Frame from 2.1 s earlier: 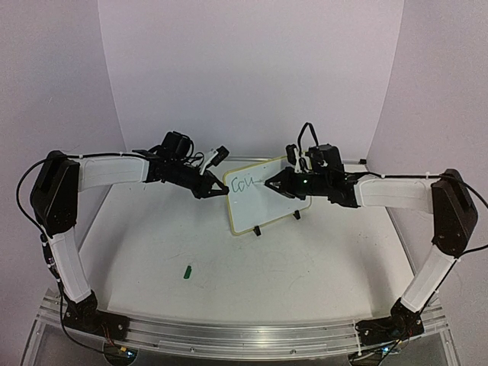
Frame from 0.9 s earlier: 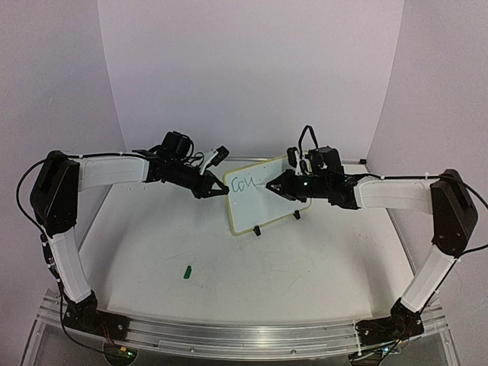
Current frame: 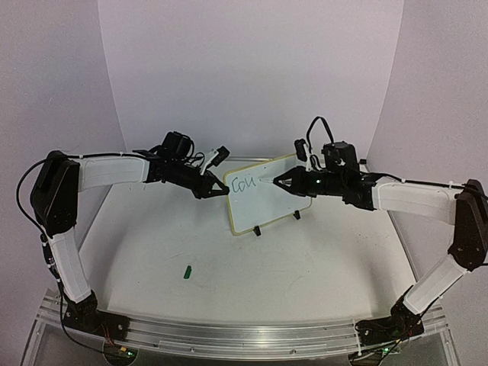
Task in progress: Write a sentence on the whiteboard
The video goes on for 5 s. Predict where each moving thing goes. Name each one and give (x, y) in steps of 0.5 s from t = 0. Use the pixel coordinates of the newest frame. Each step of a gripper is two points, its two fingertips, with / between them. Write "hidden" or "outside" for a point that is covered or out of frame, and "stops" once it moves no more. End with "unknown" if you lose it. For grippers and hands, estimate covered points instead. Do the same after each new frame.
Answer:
white marker pen: (271, 181) (274, 181) (275, 180) (271, 175) (266, 173) (266, 174) (269, 175) (270, 180) (270, 178) (271, 176) (274, 175)
right gripper: (274, 180)/(274, 183) (277, 180)/(277, 183) (278, 178)/(278, 181) (273, 174)/(273, 177) (269, 171)/(269, 174) (268, 172)/(268, 175) (271, 174)/(271, 177) (272, 179)/(272, 182) (272, 176)/(272, 179) (272, 174)/(272, 177) (276, 174)/(276, 177)

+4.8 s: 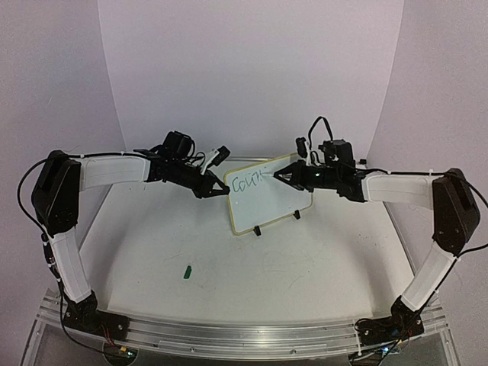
white marker pen: (271, 175) (277, 176) (278, 173) (275, 174) (275, 176) (276, 176) (277, 172) (278, 173) (281, 172) stops
right gripper: (274, 173)/(274, 176) (279, 175)/(279, 178) (281, 172)/(281, 175) (278, 173)/(278, 176) (278, 175)/(278, 178) (278, 175)/(278, 178) (279, 170)/(279, 173) (280, 171)/(280, 174) (284, 171)/(284, 174) stops

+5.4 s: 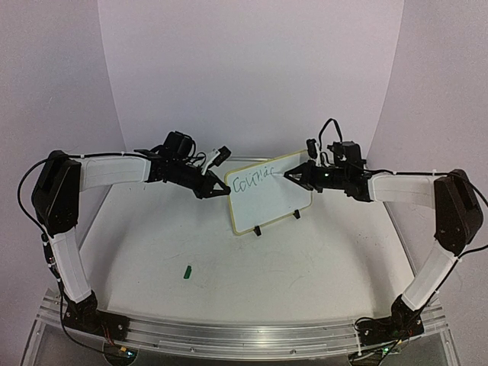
white marker pen: (282, 174) (284, 173) (284, 172) (285, 173) (286, 185) (282, 181) (288, 174) (291, 170) stops
right gripper: (284, 172)/(284, 175) (286, 172)/(286, 175) (286, 170)/(286, 173) (287, 171)/(287, 174) (287, 184)/(287, 187) (284, 180)/(284, 183) (291, 172)/(291, 175) (293, 168)/(293, 172) stops

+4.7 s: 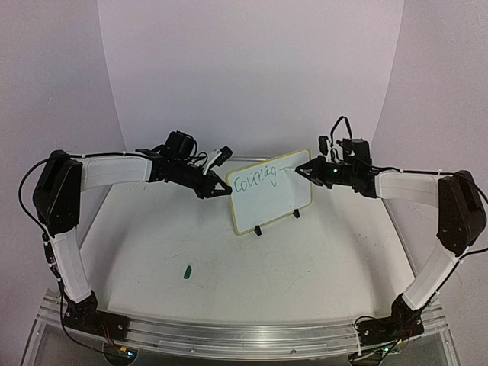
white marker pen: (294, 169) (292, 166) (291, 169) (291, 174) (293, 176) (302, 164) (315, 164) (316, 163) (310, 161) (304, 164) (307, 163)
right gripper: (296, 167)/(296, 170) (294, 165)/(294, 168) (293, 168)/(293, 171) (294, 173)/(294, 176) (295, 174)/(295, 177) (304, 162)/(304, 165) (318, 162)/(318, 165) (318, 162)/(318, 165) (313, 160)/(313, 163) (306, 163)/(306, 166) (308, 162)/(308, 165)

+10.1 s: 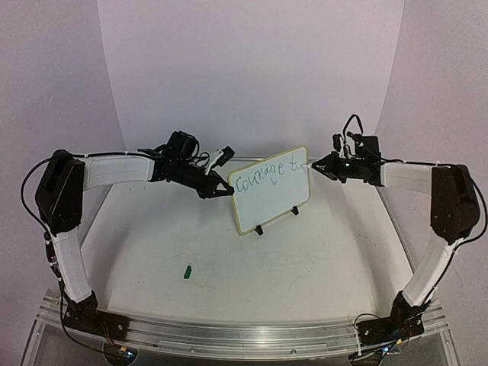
white marker pen: (310, 165) (308, 164) (307, 164) (307, 163) (307, 162) (298, 170) (270, 193) (254, 208) (252, 212) (250, 217) (255, 219)
right gripper: (312, 163)/(312, 166) (310, 163)/(310, 166) (309, 162)/(309, 166) (309, 161)/(309, 164) (309, 160)/(309, 163) (300, 168)/(300, 172) (272, 192)/(272, 195) (256, 206)/(256, 210) (254, 211)/(254, 214) (252, 215)/(252, 218) (257, 217)/(257, 220)

